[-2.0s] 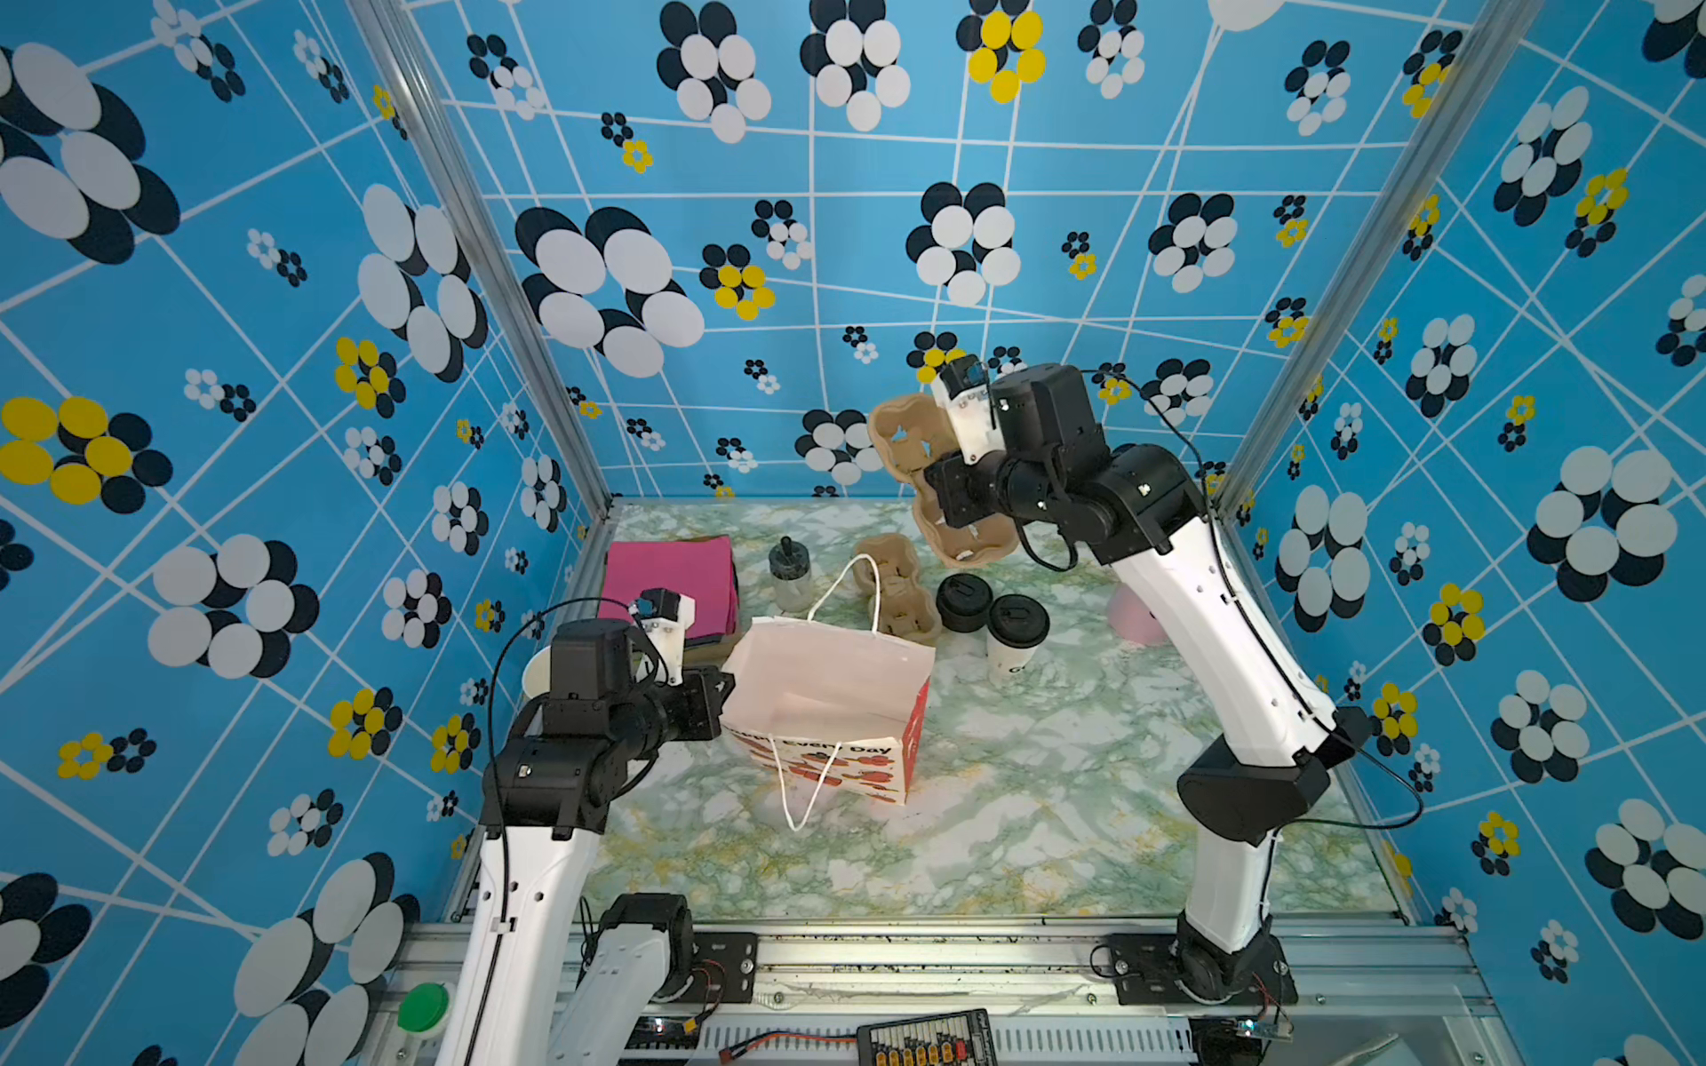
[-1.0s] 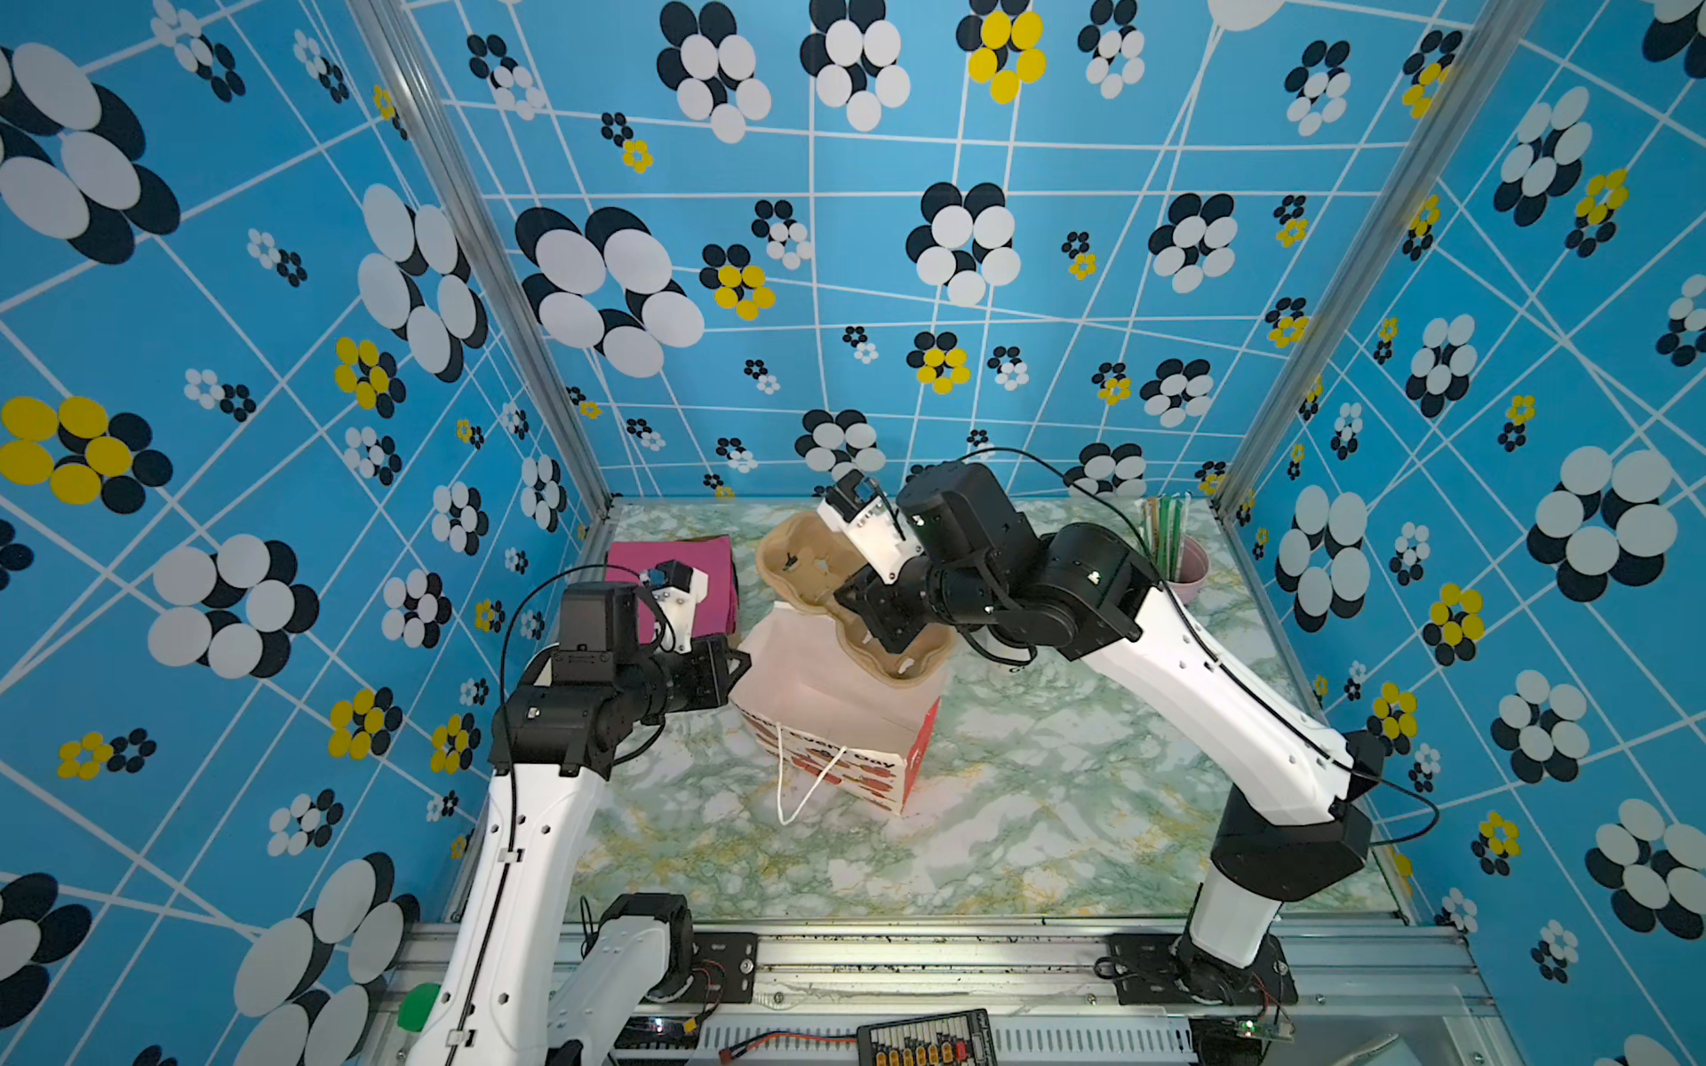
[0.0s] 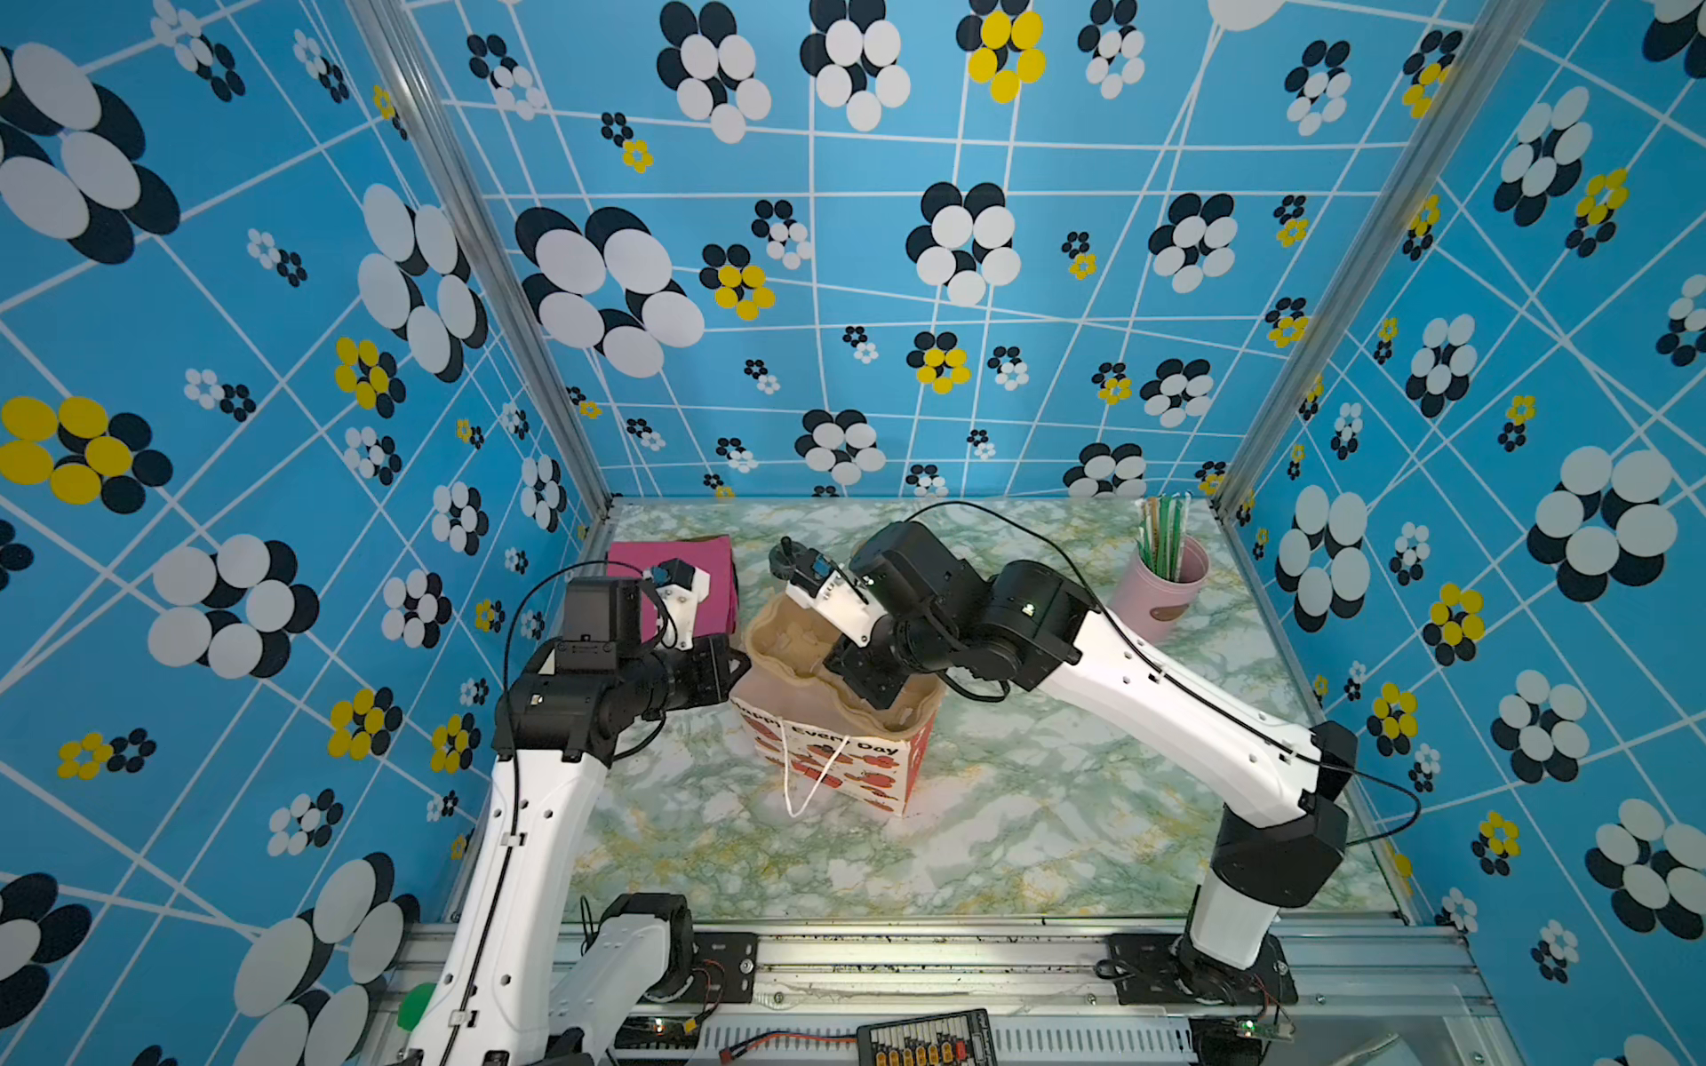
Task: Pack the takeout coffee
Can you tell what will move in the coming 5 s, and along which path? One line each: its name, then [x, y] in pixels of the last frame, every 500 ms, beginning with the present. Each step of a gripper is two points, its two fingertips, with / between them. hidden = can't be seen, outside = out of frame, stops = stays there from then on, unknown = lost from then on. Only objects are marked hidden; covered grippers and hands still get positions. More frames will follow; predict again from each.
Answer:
brown pulp cup carrier: [837, 661] [829, 669] [831, 661] [821, 650] [818, 656] [827, 667] [834, 679] [837, 696] [837, 711] [835, 721] hidden
robot's right gripper: [828, 665]/[835, 655] [817, 675]/[823, 665] [822, 673]/[827, 662] [811, 649]/[817, 639] [805, 664]/[811, 653] [828, 670]/[833, 658] [837, 687]/[841, 676] [834, 711]/[838, 701] [837, 726]/[841, 715] [836, 738]/[840, 728] [836, 751]/[840, 742]

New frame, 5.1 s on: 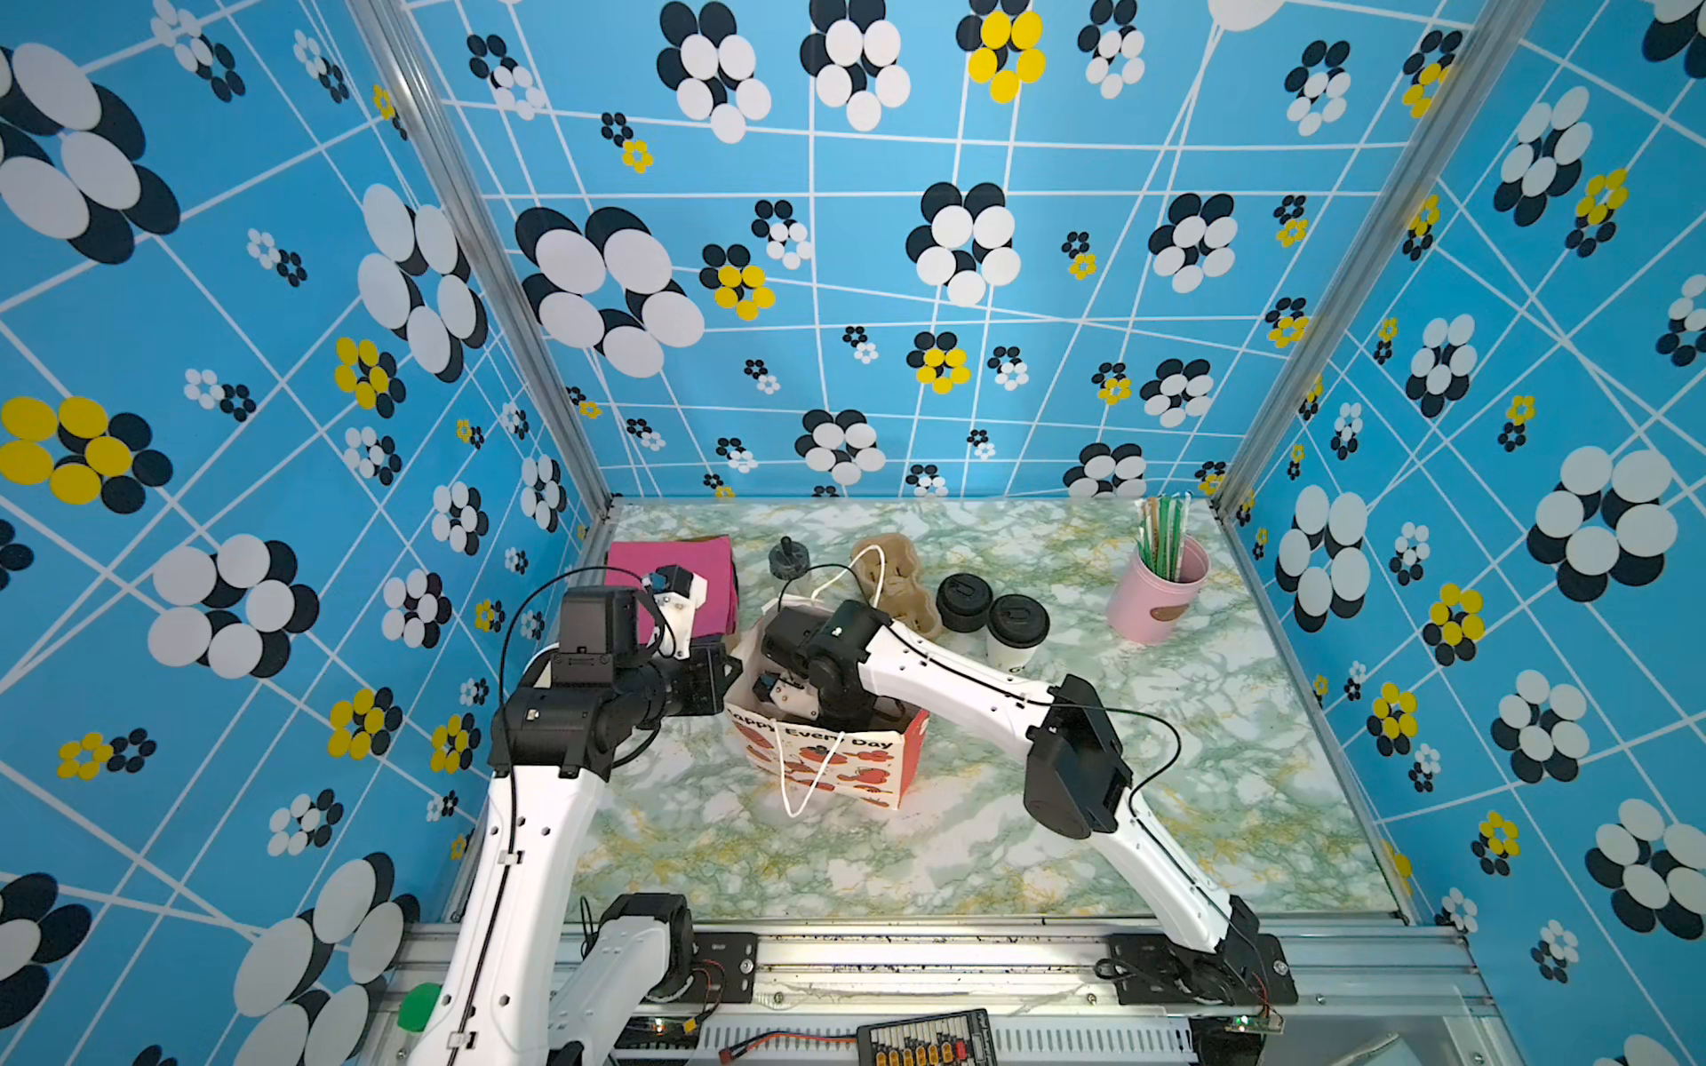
robot's right gripper: [836, 753]/[841, 743] [836, 758]/[841, 746] [833, 764]/[843, 744] [818, 755]/[838, 708] [804, 716]/[833, 654] [838, 644]/[886, 571] [991, 548]/[1065, 525] [1000, 594]/[1067, 585] [991, 608]/[1055, 600] [992, 614]/[1047, 607] [996, 616]/[1041, 610]

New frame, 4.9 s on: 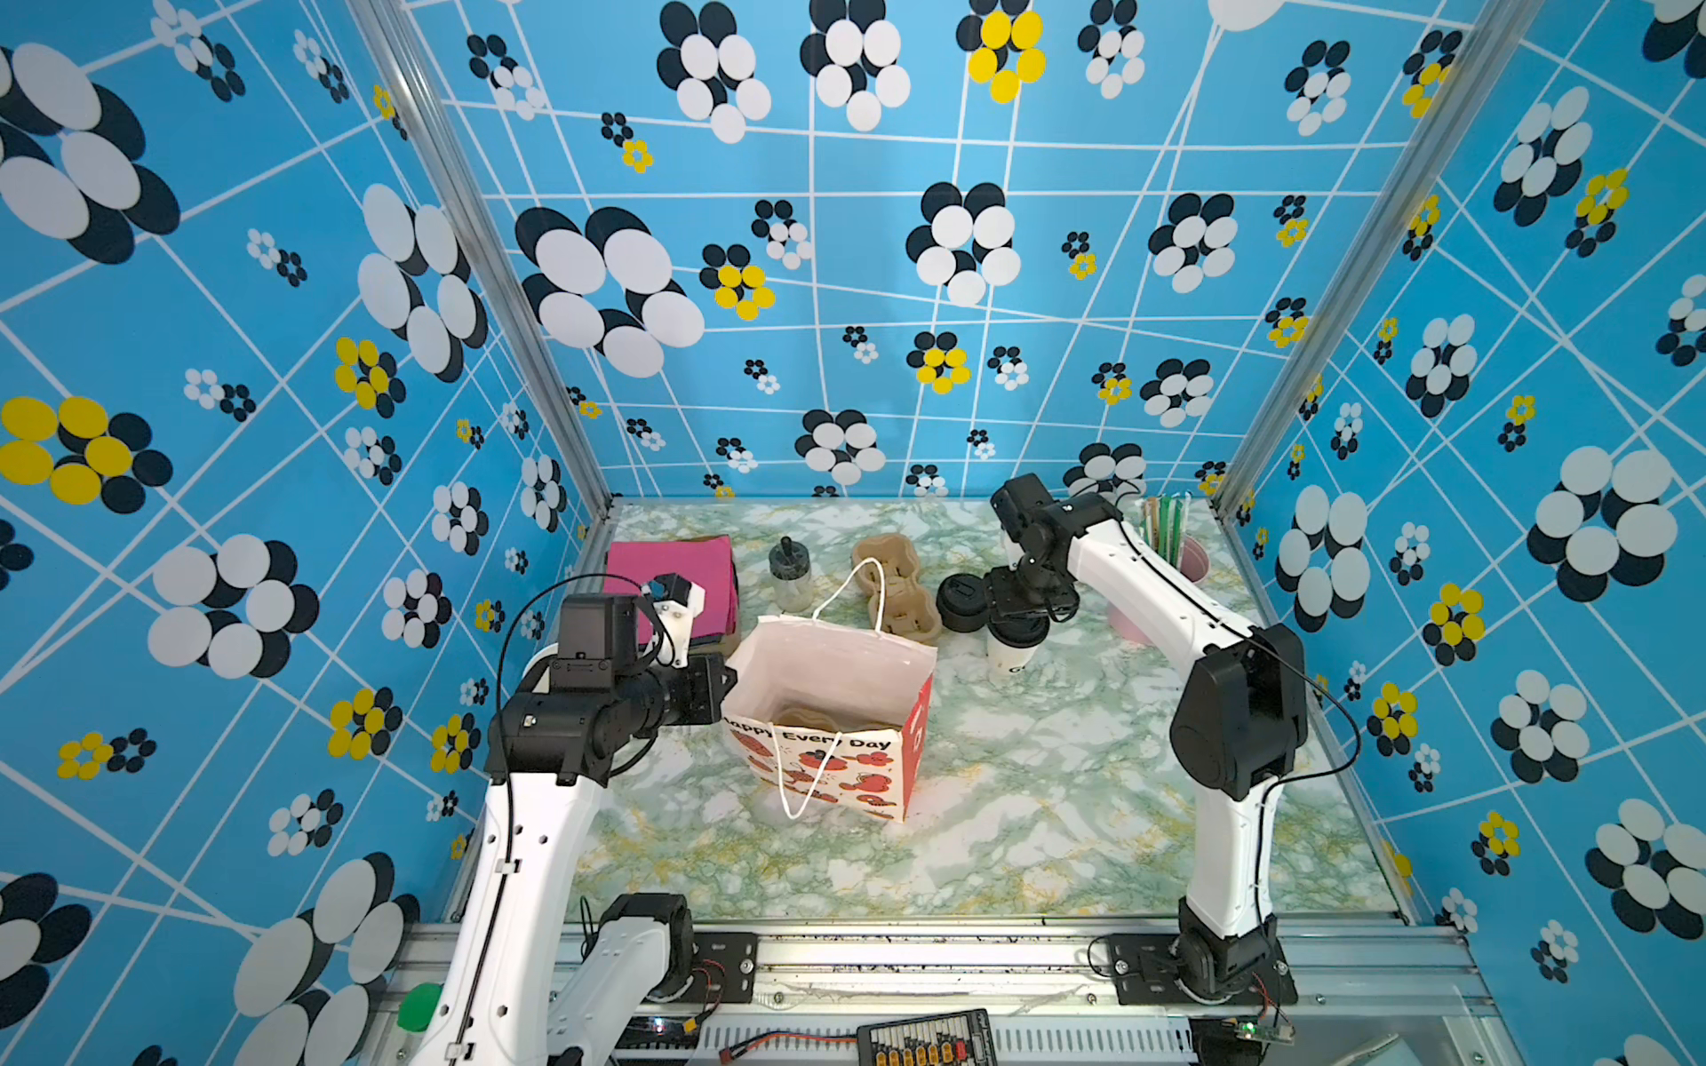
white coffee cup with black lid: [1013, 640] [1013, 640] [1013, 640] [1014, 638] [1023, 621] [998, 598] [969, 594] [941, 608] [888, 645] [863, 679] [869, 704]
robot's right gripper: [995, 616]/[1041, 610] [993, 617]/[1041, 611] [992, 620]/[1042, 613] [994, 620]/[1039, 614] [1002, 614]/[1048, 607] [1001, 581]/[1049, 567] [965, 591]/[1012, 561] [949, 603]/[993, 568] [886, 646]/[925, 604] [846, 685]/[881, 642] [855, 721]/[880, 674]

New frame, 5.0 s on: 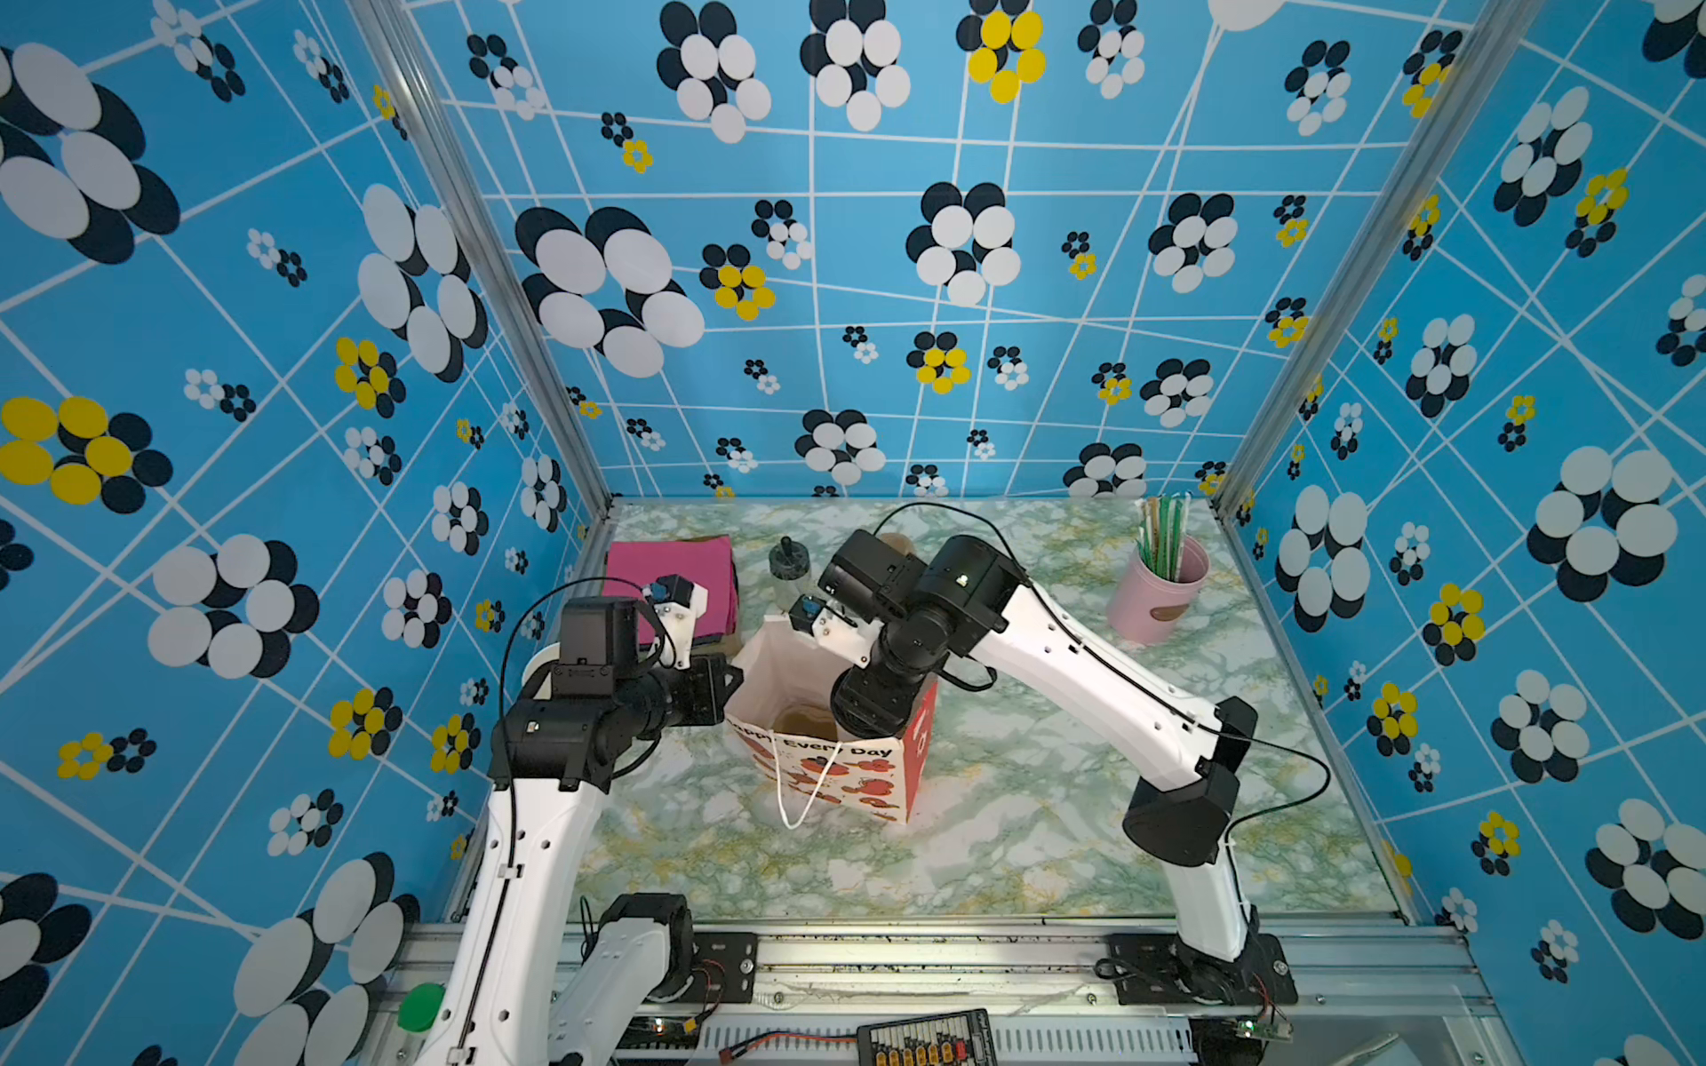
robot's right gripper: [855, 720]/[880, 674] [862, 730]/[881, 682] [864, 734]/[882, 687] [862, 745]/[880, 700] [871, 760]/[888, 716] [870, 761]/[887, 717] [867, 764]/[884, 721] [865, 766]/[882, 722] [864, 765]/[884, 716] [852, 751]/[877, 683] [846, 707]/[877, 631]

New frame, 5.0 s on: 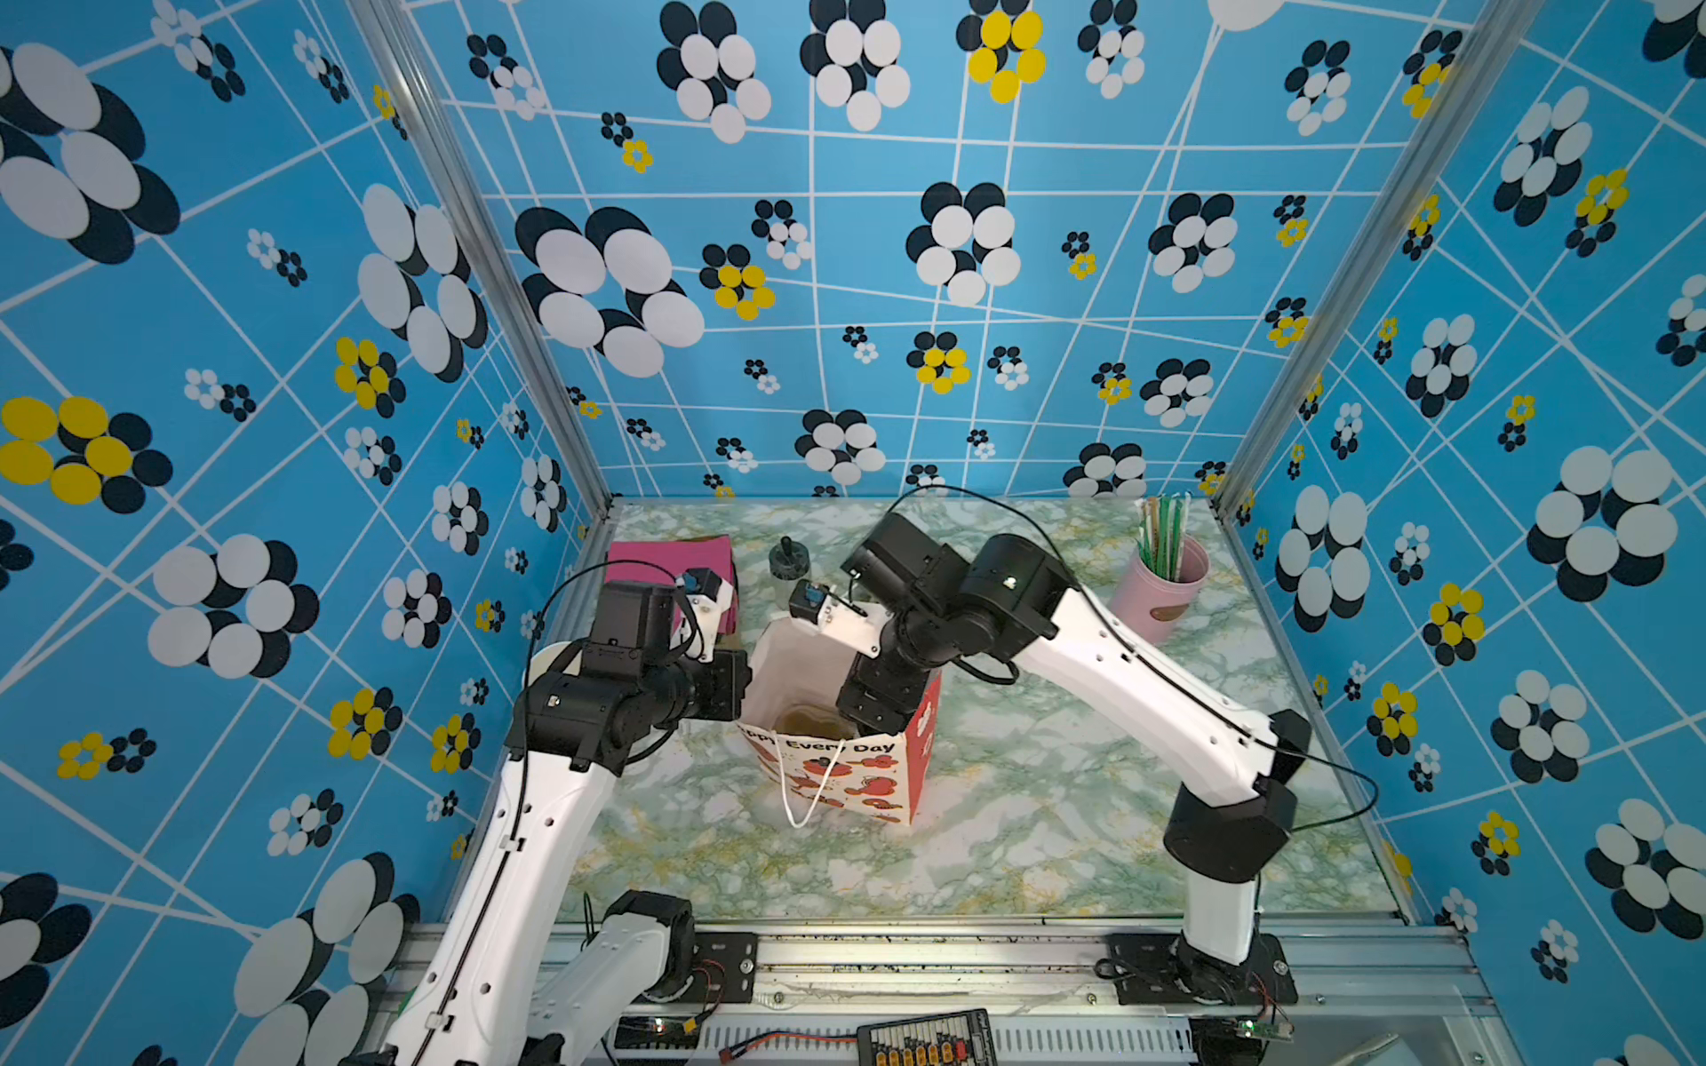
green wrapped straw: [1162, 554] hidden [1162, 554] [1162, 554] [1162, 554] [1162, 554] [1208, 541] [1160, 528] [1032, 551] [905, 574] [839, 638]
robot's left gripper: [749, 675]/[751, 675] [738, 673]/[767, 673] [721, 668]/[781, 671] [714, 665]/[784, 673] [715, 665]/[786, 673] [716, 669]/[786, 677] [716, 669]/[786, 678] [716, 669]/[786, 678] [715, 670]/[785, 678] [708, 667]/[779, 672] [692, 667]/[767, 671]
robot's right gripper: [845, 714]/[874, 639] [996, 564]/[1061, 526] [1150, 514]/[1199, 517] [1162, 508]/[1193, 509] [1174, 506]/[1186, 506] [1178, 507]/[1179, 507] [1251, 454]/[1254, 455] [1216, 440]/[1219, 440] [1151, 418]/[1154, 418] [971, 497]/[972, 496] [846, 596]/[847, 595]

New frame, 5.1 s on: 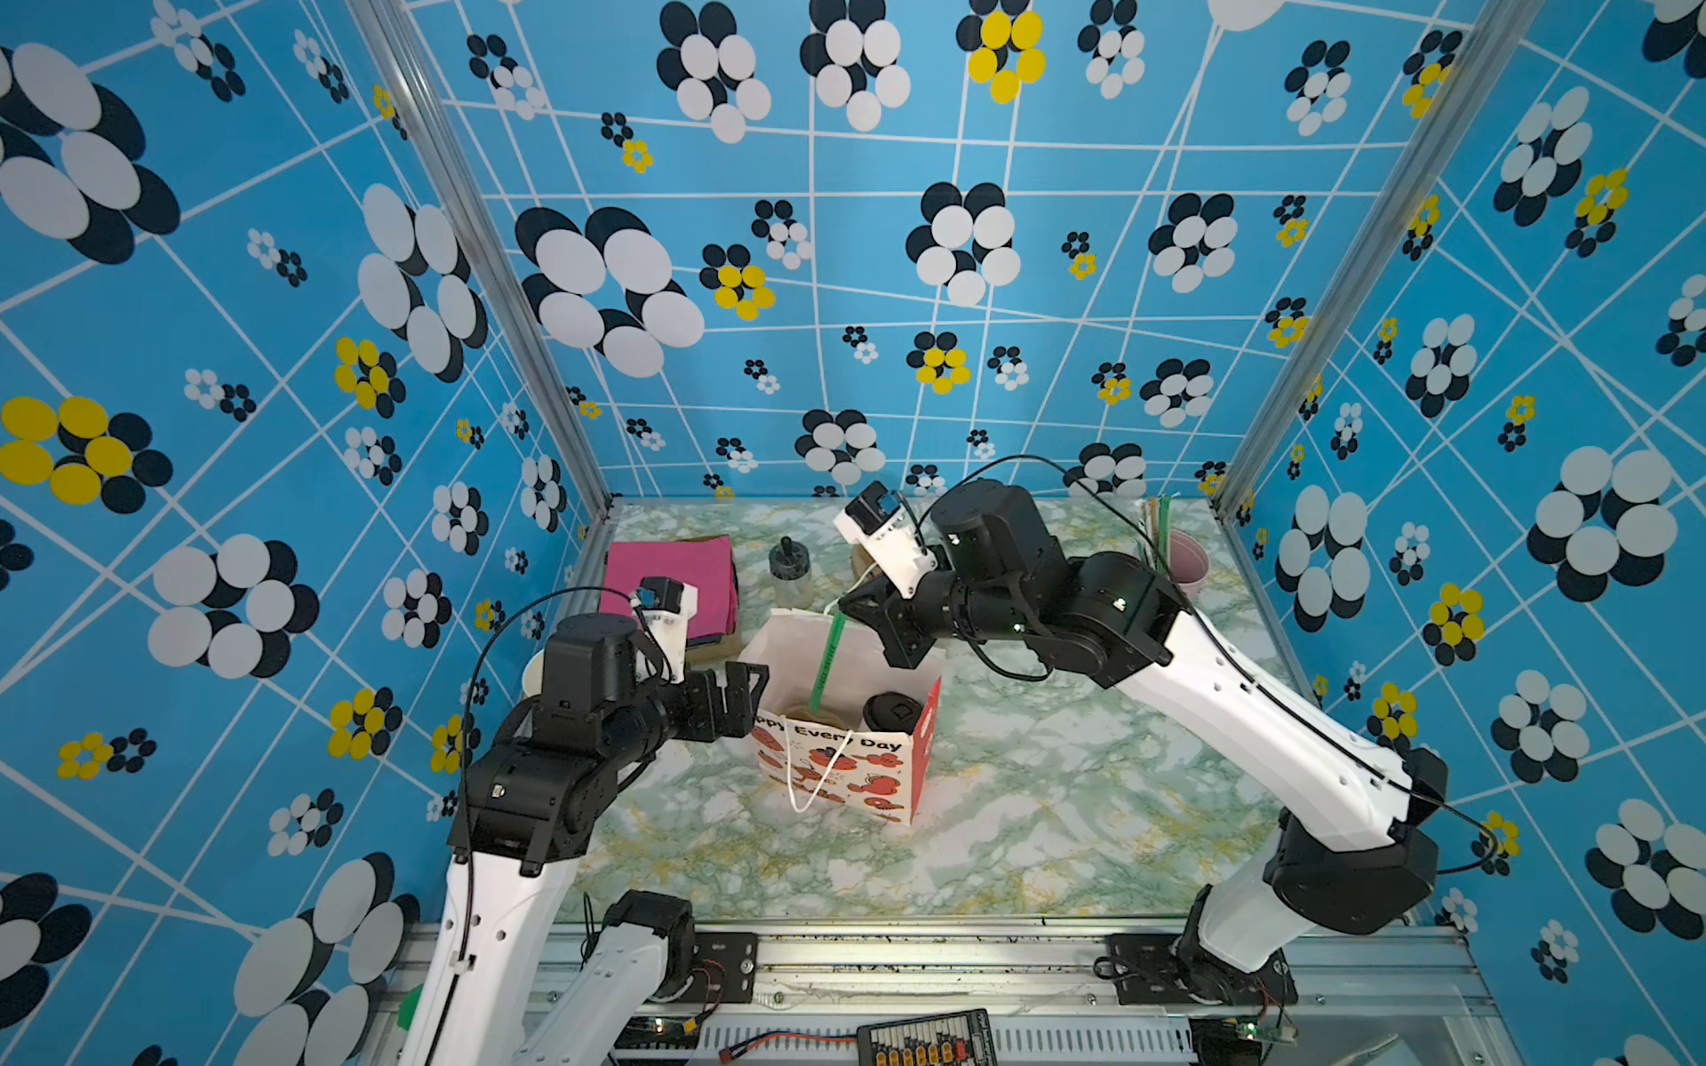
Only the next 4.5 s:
red and white paper bag: [845, 712] [845, 712] [845, 712] [845, 712] [845, 712] [845, 712] [845, 712] [845, 712] [853, 709] [882, 690]
green wrapped straw: [829, 653] [829, 688] [813, 677] [794, 682] [794, 682] hidden hidden hidden hidden hidden
robot's left gripper: [692, 668]/[767, 672] [692, 665]/[766, 668] [695, 667]/[769, 670] [697, 667]/[770, 669] [704, 649]/[772, 655] [827, 656]/[884, 694] [907, 690]/[949, 724] [920, 705]/[936, 717] [935, 689]/[938, 690] [971, 659]/[974, 660]
robot's right gripper: [842, 606]/[843, 605] [827, 655]/[828, 654] [812, 682]/[838, 655] [860, 630]/[914, 588] [935, 656]/[1002, 628] [1032, 653]/[1110, 642] [1049, 650]/[1127, 646] [1050, 658]/[1128, 655] [1050, 660]/[1127, 655] [1070, 665]/[1148, 662]

